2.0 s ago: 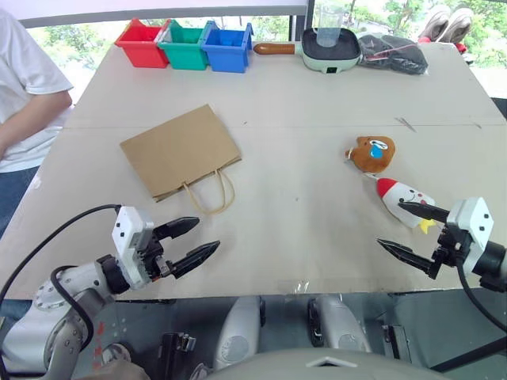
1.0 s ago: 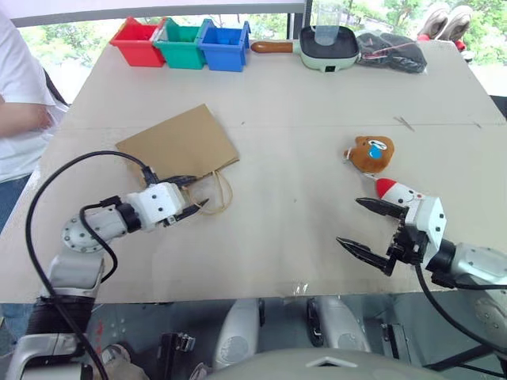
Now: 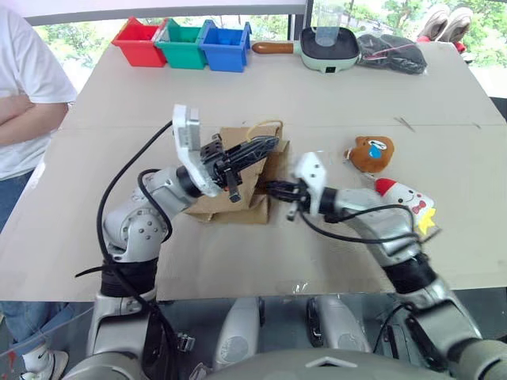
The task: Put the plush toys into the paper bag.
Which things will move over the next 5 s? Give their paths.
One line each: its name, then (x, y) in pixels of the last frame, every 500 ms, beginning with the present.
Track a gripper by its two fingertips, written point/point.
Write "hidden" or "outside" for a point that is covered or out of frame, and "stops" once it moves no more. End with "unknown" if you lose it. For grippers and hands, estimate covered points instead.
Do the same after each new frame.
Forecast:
brown paper bag: (234, 176) (239, 163) (237, 154) (239, 152) (241, 156) (247, 157) (239, 164) (234, 174) (236, 173) (231, 173) (224, 173)
white and red rocket plush: (405, 203) (405, 203) (405, 203) (405, 203) (388, 180) (282, 165) (258, 165) (253, 176) (253, 172) hidden hidden
left gripper: (276, 138)/(279, 140) (248, 111)/(251, 113) (235, 102)/(237, 104) (244, 102)/(246, 104) (253, 106)/(255, 108) (268, 104)/(270, 107) (277, 120)/(280, 123) (251, 120)/(253, 122) (255, 110)/(257, 112) (263, 110)/(265, 112) (266, 114)/(269, 117)
right gripper: (264, 184)/(264, 188) (247, 175)/(244, 182) (275, 156)/(254, 180) (398, 177)/(369, 203) (396, 186)/(386, 197) (302, 165)/(300, 174) (258, 155)/(257, 164) (309, 134)/(302, 168) (361, 141)/(357, 158) (314, 151)/(313, 159) (249, 158)/(247, 172)

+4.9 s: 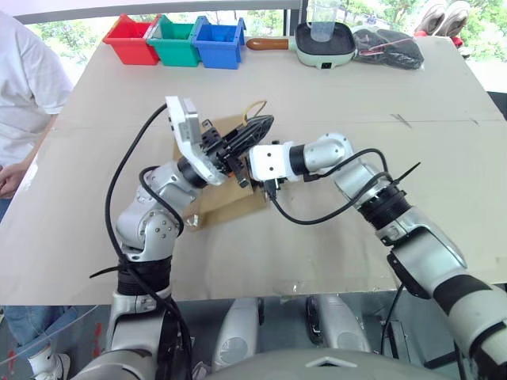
brown paper bag: (224, 173) (222, 174) (253, 152) (243, 167) (232, 183) (229, 184) (224, 179) (219, 181) (217, 180) (216, 176) (215, 172)
white and red rocket plush: hidden hidden hidden hidden (242, 179) (240, 177) (236, 173) (231, 172) (228, 170) (226, 169) (224, 167)
brown bear plush: hidden (248, 167) (288, 123) (287, 134) (286, 145) (289, 147) (280, 163) (257, 183) (242, 187) (235, 187) (228, 188)
left gripper: (272, 116)/(274, 118) (244, 110)/(246, 112) (228, 33)/(232, 35) (220, 71)/(223, 73) (212, 108)/(215, 110) (207, 111)/(211, 114) (210, 103)/(213, 105) (221, 108)/(223, 109) (222, 111)/(225, 113) (213, 110)/(216, 112) (204, 108)/(208, 111)
right gripper: (242, 161)/(240, 169) (278, 150)/(275, 183) (343, 146)/(327, 169) (320, 143)/(306, 165) (296, 141)/(284, 162) (297, 145)/(292, 154) (297, 157)/(294, 167) (272, 176)/(273, 187) (268, 184)/(268, 196) (286, 188)/(281, 204) (303, 192)/(294, 211)

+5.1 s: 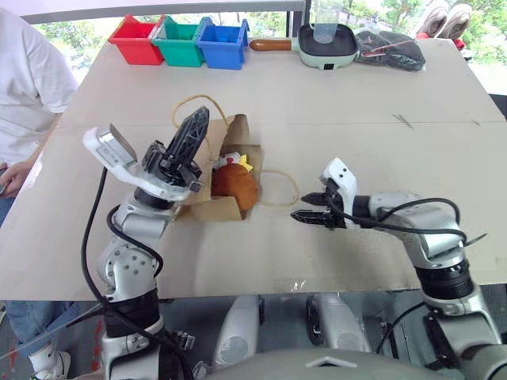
brown paper bag: (215, 171) (213, 174) (212, 177) (225, 162) (223, 158) (225, 154) (210, 159) (216, 151) (247, 137) (262, 142) (278, 147)
white and red rocket plush: (224, 166) (223, 165) (223, 165) (227, 141) (231, 140) (228, 136) (227, 143) (235, 136) (281, 119) (294, 126) (306, 133)
brown bear plush: (234, 186) (236, 182) (239, 179) (235, 153) (234, 152) (228, 147) (216, 158) (220, 152) (259, 131) (271, 139) (283, 148)
left gripper: (205, 106)/(208, 108) (203, 108)/(206, 110) (201, 109)/(204, 112) (185, 74)/(189, 76) (191, 48)/(195, 51) (173, 47)/(177, 50) (169, 48)/(174, 51) (163, 51)/(167, 54) (181, 44)/(186, 47) (201, 83)/(210, 94) (220, 123)/(233, 141)
right gripper: (300, 199)/(290, 215) (285, 183)/(280, 192) (270, 167)/(270, 169) (283, 94)/(282, 97) (286, 75)/(284, 78) (292, 146)/(282, 152) (278, 120)/(275, 125) (283, 85)/(280, 96) (293, 8)/(299, 11) (300, 47)/(297, 67) (308, 86)/(295, 123)

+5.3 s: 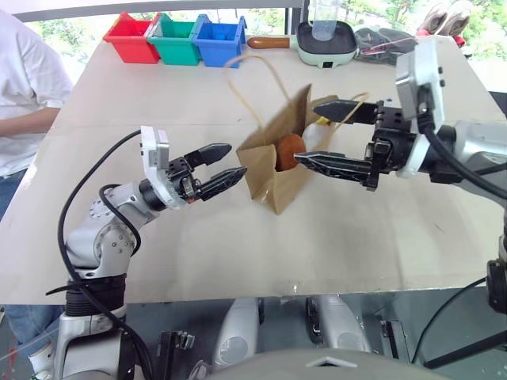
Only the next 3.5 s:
brown paper bag: (287, 150) (287, 148) (287, 147) (287, 145) (284, 140) (287, 139) (296, 142) (298, 146)
white and red rocket plush: (314, 138) (311, 135) (310, 134) (308, 133) (304, 130) (301, 129) hidden hidden
brown bear plush: (290, 153) (287, 150) (288, 150) (286, 148) (279, 141) (275, 138) hidden hidden
left gripper: (231, 146)/(247, 169) (237, 152)/(254, 176) (244, 159)/(263, 185) (249, 158)/(270, 183) (250, 150)/(275, 169) (254, 144)/(275, 156) (266, 142)/(275, 147) (268, 144)/(272, 146)
right gripper: (312, 109)/(294, 156) (314, 134)/(300, 167) (317, 162)/(309, 180) (303, 170)/(301, 174) (306, 171)/(303, 176) (321, 179)/(316, 187) (333, 177)/(323, 193) (340, 181)/(328, 199)

